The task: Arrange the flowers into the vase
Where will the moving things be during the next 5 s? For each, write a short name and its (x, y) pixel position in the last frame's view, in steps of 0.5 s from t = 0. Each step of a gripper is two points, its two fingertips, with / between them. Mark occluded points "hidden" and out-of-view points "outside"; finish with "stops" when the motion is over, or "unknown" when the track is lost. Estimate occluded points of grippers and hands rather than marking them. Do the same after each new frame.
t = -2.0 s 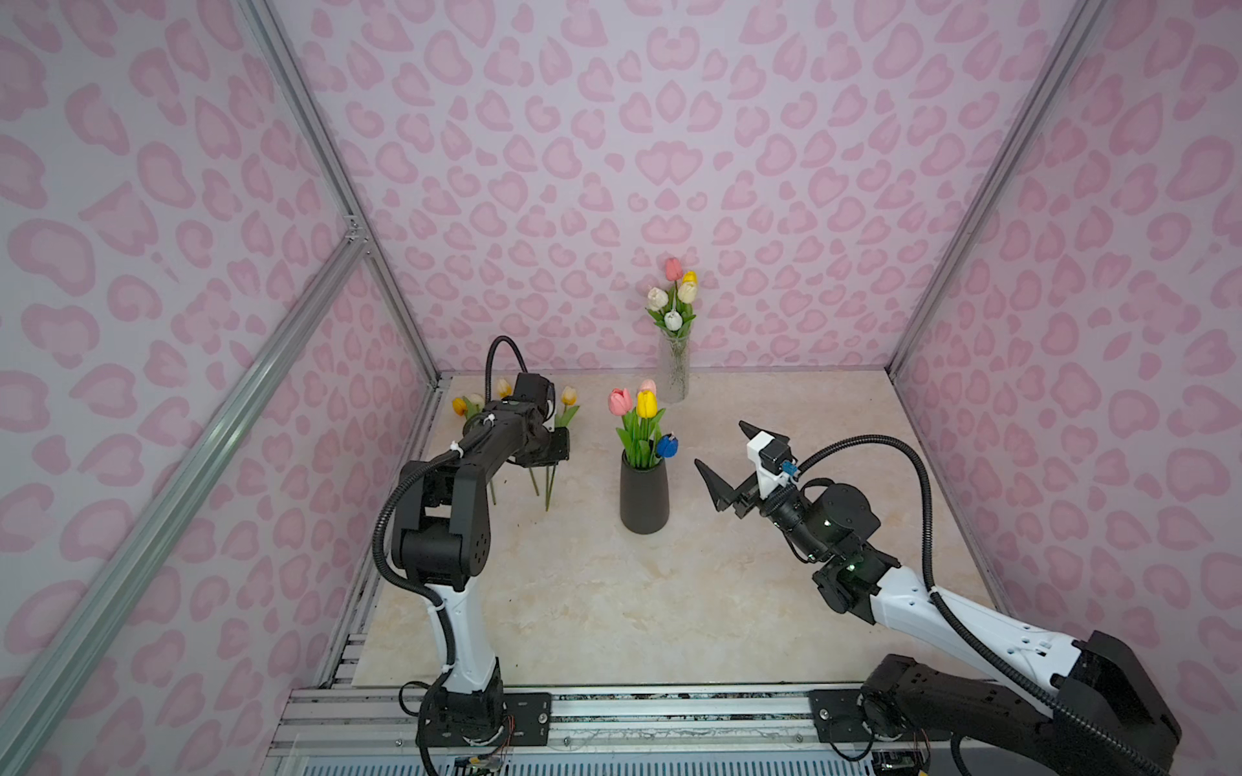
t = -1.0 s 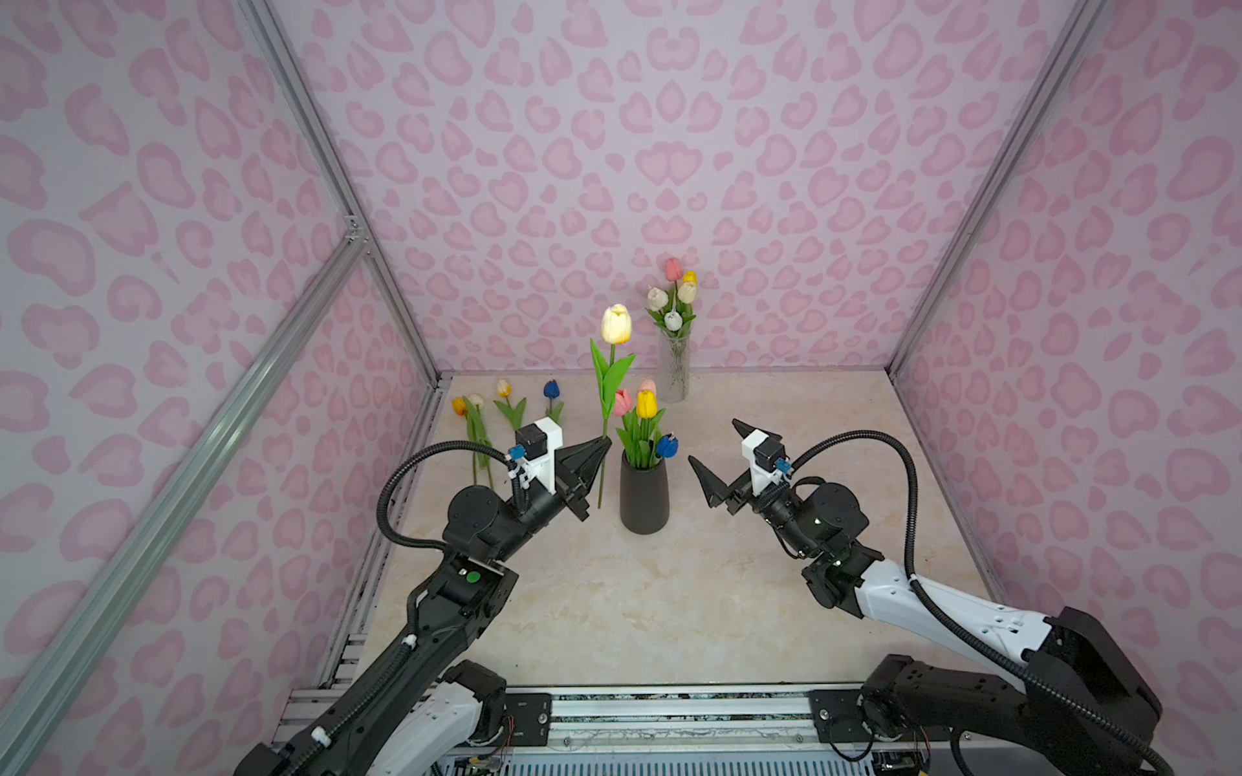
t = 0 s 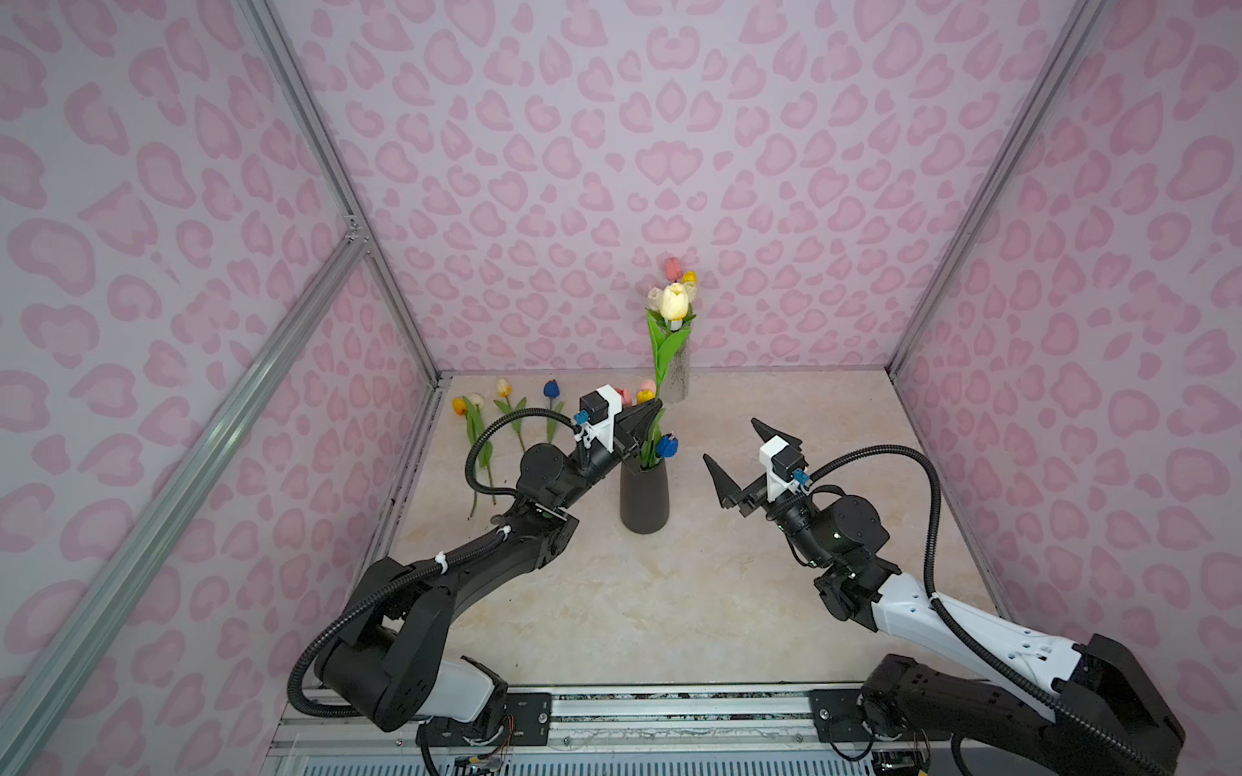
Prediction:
cream tulip: (664, 357) (664, 372) (656, 382) (651, 435) (648, 456) stops
blue tulip: (551, 429) (551, 429) (551, 429) (551, 429) (551, 429) (551, 429) (551, 429) (550, 427) (546, 418) (541, 409) (559, 349)
robot's left gripper: (660, 402)/(661, 403) (660, 416)/(661, 417) (646, 424)/(657, 434) (641, 447)/(651, 456) (619, 446)/(637, 459) (548, 426)/(574, 432) (533, 433)/(554, 431) (540, 453)/(559, 453) (550, 452)/(552, 452) (539, 437)/(540, 437) (561, 397)/(563, 398)
robot's right gripper: (705, 455)/(750, 422) (707, 455)/(752, 423) (701, 452)/(745, 419) (695, 453)/(738, 419) (691, 453)/(734, 419) (691, 456)/(733, 422) (681, 468)/(720, 431) (674, 482)/(709, 441) (671, 502)/(703, 455) (672, 495)/(707, 451) (676, 416)/(711, 385)

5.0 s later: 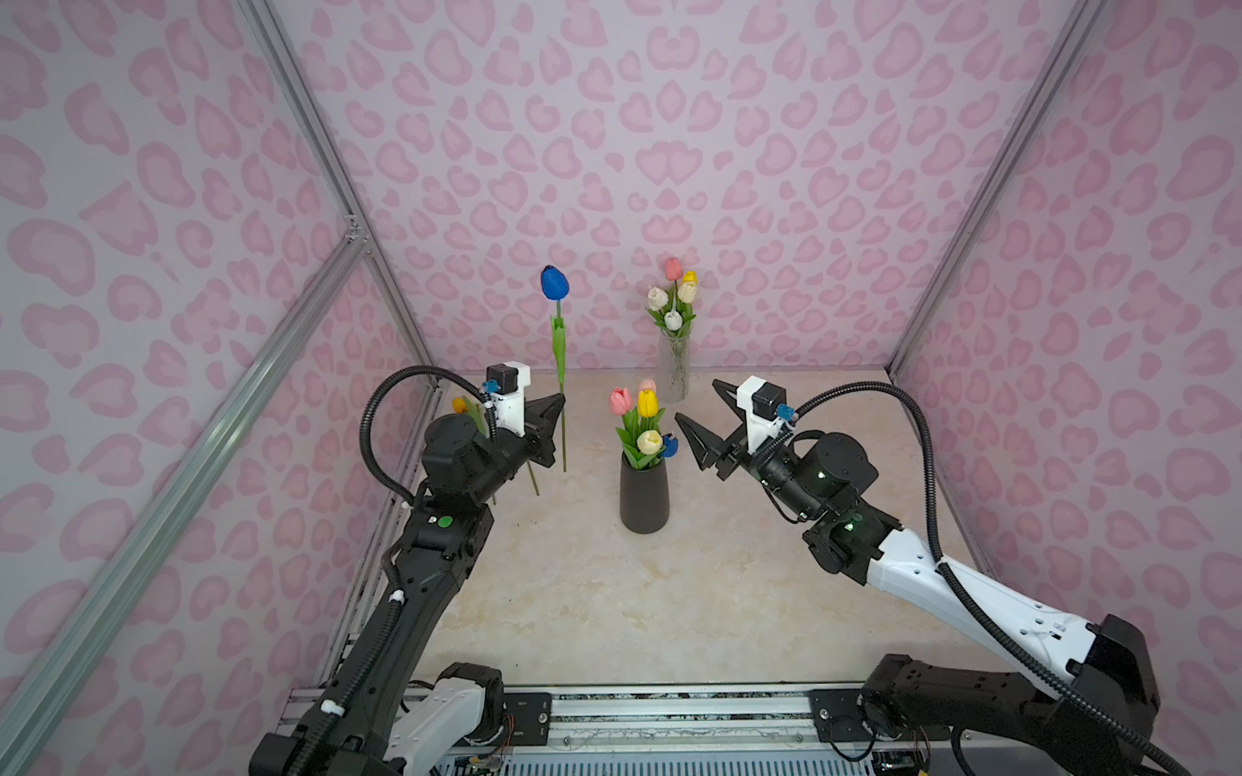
blue tulip: (559, 349) (613, 351) (623, 357) (628, 352) (709, 323) (711, 321) (689, 339) (691, 354) (698, 367) (705, 380) (706, 381)
robot's left gripper: (561, 397)/(563, 398) (611, 408)/(612, 410) (621, 413)/(622, 414) (622, 412)/(623, 414) (497, 394)/(547, 399) (493, 426)/(521, 418) (496, 428)/(524, 420) (500, 428)/(528, 421) (506, 451)/(530, 446) stops
robot's right gripper: (676, 416)/(711, 385) (622, 410)/(634, 381) (615, 409)/(617, 400) (620, 403)/(620, 401) (677, 380)/(678, 379) (699, 363)/(700, 362) (677, 380)/(678, 379) (662, 408)/(663, 407) (655, 443)/(663, 431) (662, 427)/(667, 420) (664, 423)/(666, 420)

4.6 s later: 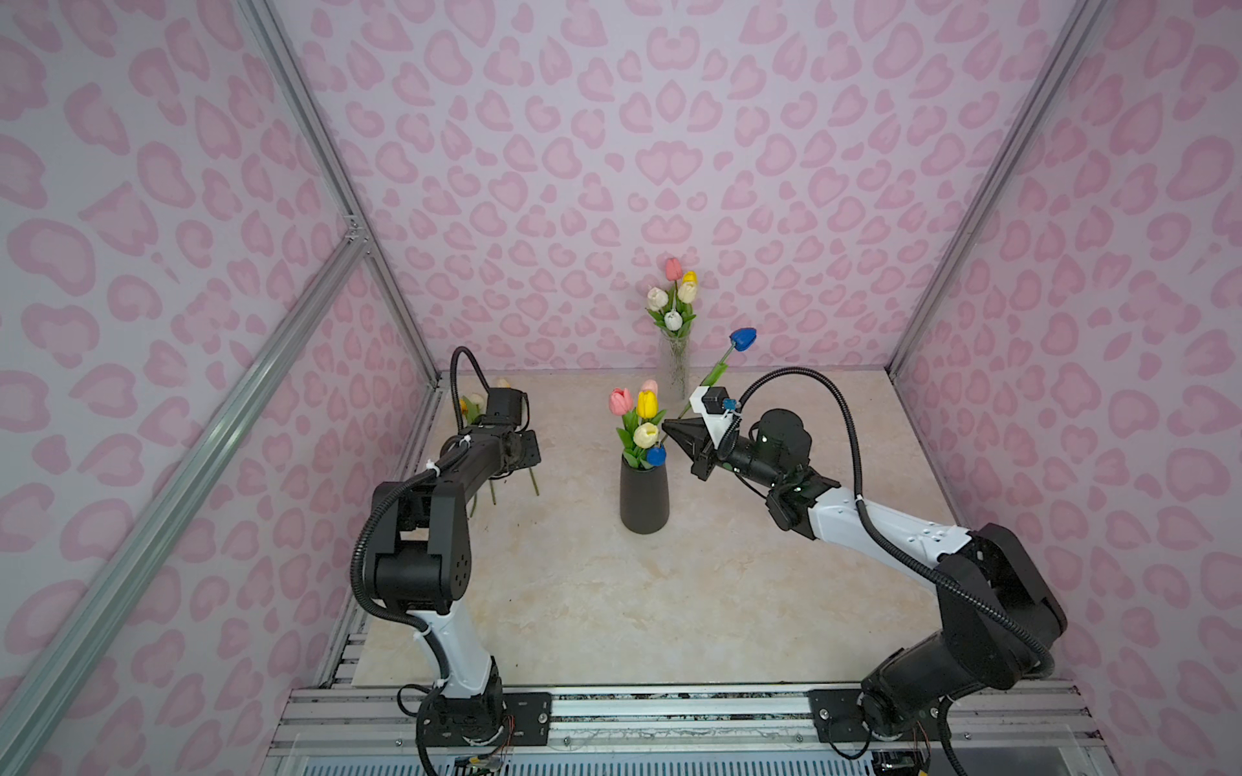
blue tulip: (706, 382) (706, 381) (706, 380) (706, 378) (698, 376) (680, 375) (670, 381) (663, 397) (655, 420) (650, 435) (650, 435)
robot's right gripper: (662, 426)/(664, 423) (662, 424)/(667, 417) (705, 411)/(722, 405) (674, 402)/(685, 397) (672, 396)/(673, 396) (651, 402)/(653, 401) (661, 398)/(662, 396) (645, 428)/(647, 427) (654, 428)/(672, 408) (679, 433)/(701, 413) (688, 430)/(711, 409)

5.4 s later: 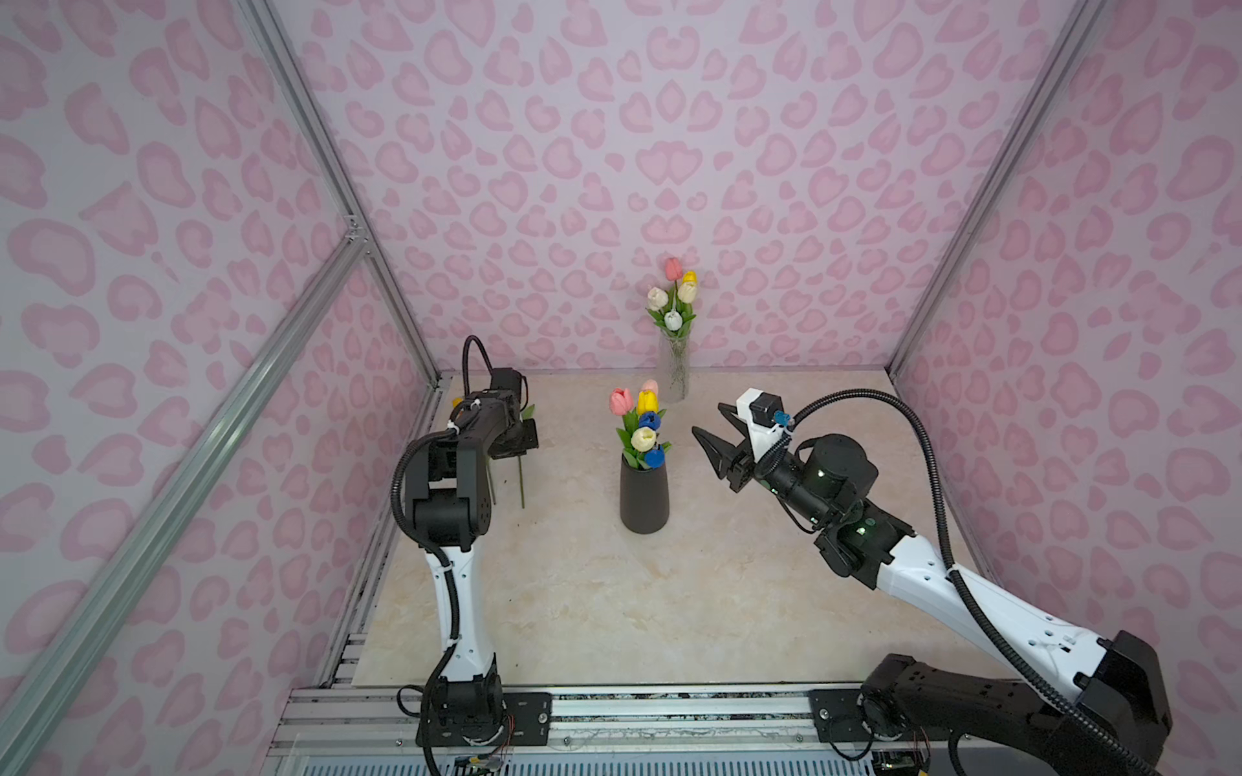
cream and yellow tulip: (518, 433) (529, 403) (569, 369) (599, 357) (615, 356) (616, 372) (604, 394) (611, 407) (619, 406) stops
robot's left gripper: (520, 451)/(521, 450) (535, 432)/(537, 431) (576, 418)/(578, 419) (606, 402)/(608, 403) (622, 396)/(623, 398) (623, 416)/(624, 417) (616, 426)/(619, 428) (618, 434)/(620, 435) (620, 440)/(622, 441) (606, 428)/(623, 442) (518, 403)/(553, 409)
robot's right gripper: (693, 429)/(717, 407) (706, 429)/(732, 413) (705, 417)/(732, 403) (705, 422)/(734, 406) (718, 424)/(749, 409) (716, 426)/(747, 411) (705, 422)/(735, 405) stops

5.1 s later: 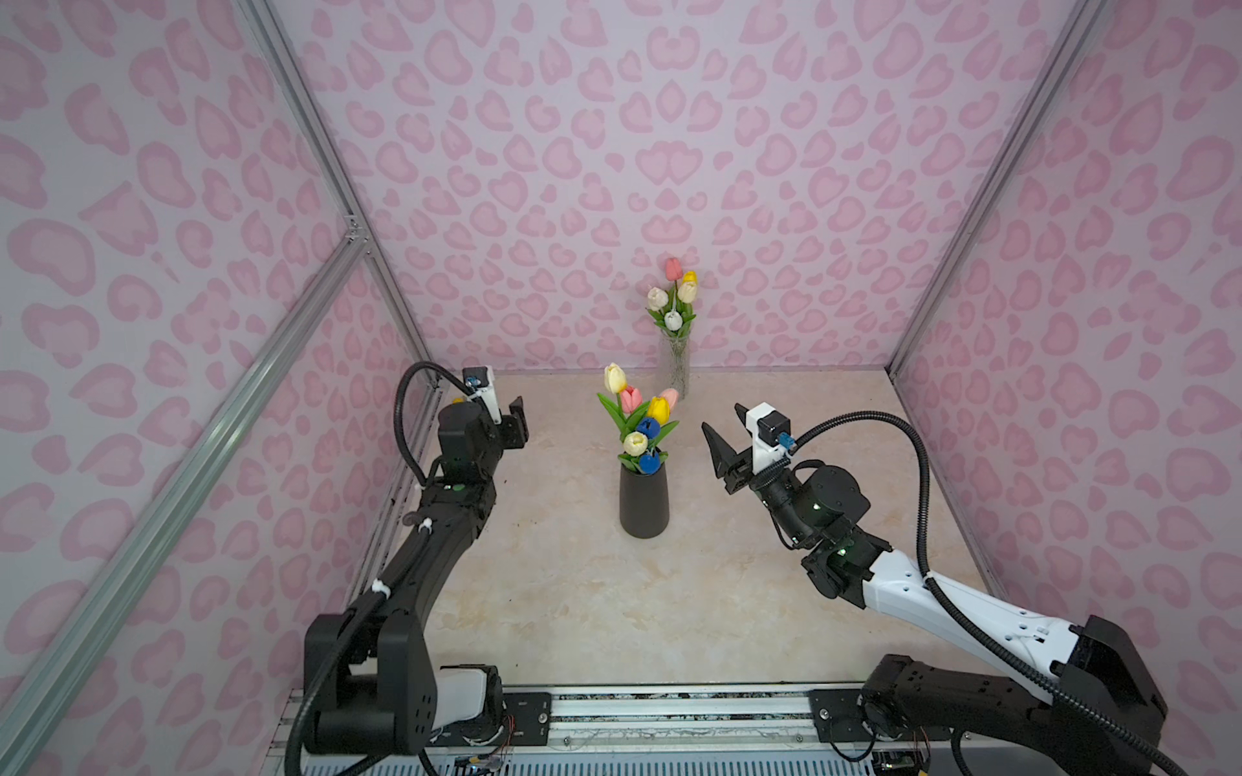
white tulip with long leaf: hidden (481, 438) (484, 440) (502, 406) (530, 349) (585, 347) (630, 359) (644, 362) (650, 359) (654, 359) (708, 343)
robot's left gripper: (490, 401)/(523, 400) (471, 453)/(481, 451) (487, 473)/(496, 472) (497, 460)/(499, 459) (537, 413)/(538, 413) (595, 419)/(596, 420) (636, 432)/(637, 434) (643, 431)/(644, 433) (644, 431)/(644, 433) (635, 416)/(647, 445) (584, 403)/(614, 431)
robot's right gripper: (705, 423)/(735, 406) (699, 433)/(728, 415) (700, 435)/(729, 416) (705, 437)/(735, 418) (707, 434)/(737, 416) (679, 405)/(700, 381) (637, 431)/(650, 401) (639, 417)/(646, 402) (644, 408)/(645, 404) (648, 403)/(649, 401) (694, 388)/(695, 386)

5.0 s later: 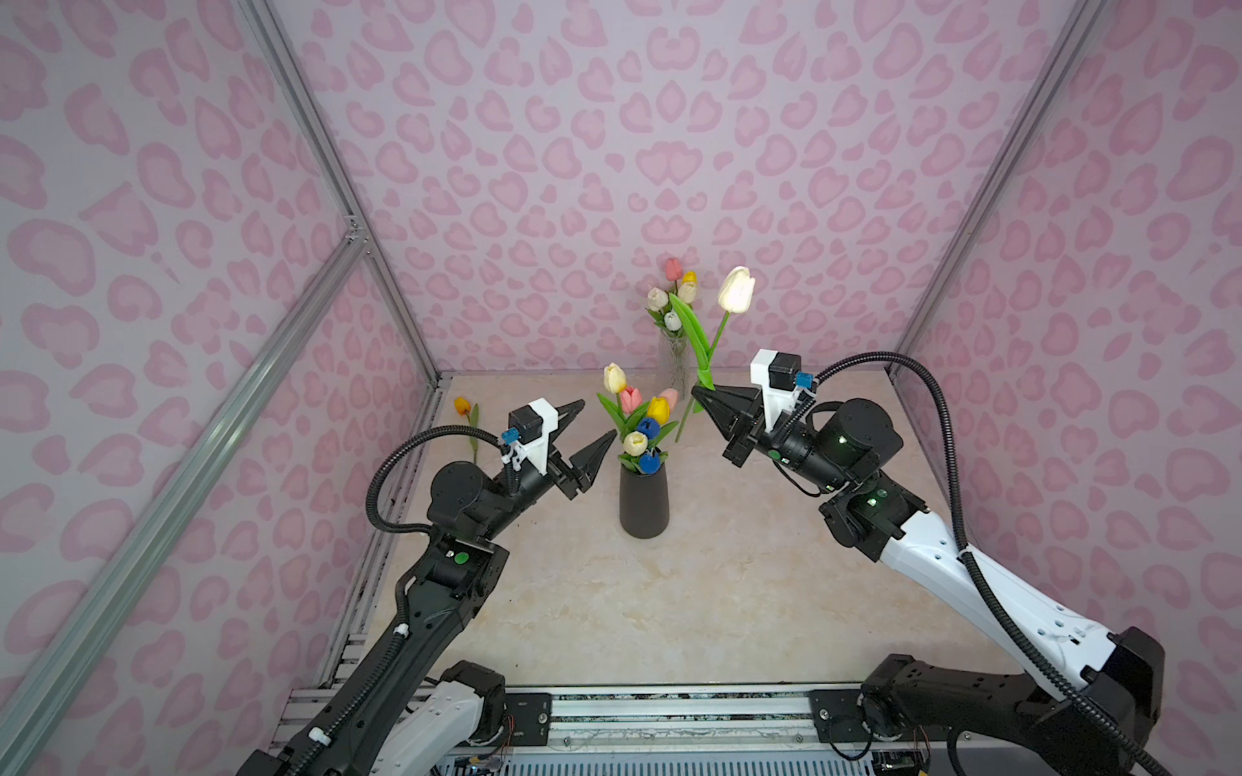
white tulip with long leaf: (708, 343) (707, 352) (695, 364) (678, 381) (660, 402) (658, 414) stops
orange-yellow tulip: (470, 442) (470, 442) (470, 442) (470, 442) (470, 442) (470, 442) (470, 442) (470, 442) (470, 441) (471, 439) (515, 378)
robot's left gripper: (584, 403)/(614, 431) (560, 379)/(588, 390) (566, 380)/(593, 390) (567, 383)/(594, 393) (567, 388)/(594, 398) (565, 394)/(591, 402) (474, 410)/(505, 402) (468, 458)/(496, 452) (468, 470)/(483, 467) (480, 466)/(481, 465) (534, 418)/(535, 418)
robot's right gripper: (694, 388)/(695, 386) (690, 401)/(692, 399) (682, 399)/(684, 397) (674, 415)/(676, 414) (659, 443)/(661, 441) (658, 454)/(666, 445) (678, 447)/(697, 425) (685, 454)/(706, 429) (684, 483)/(703, 457) (685, 475)/(706, 448) (683, 459)/(705, 436)

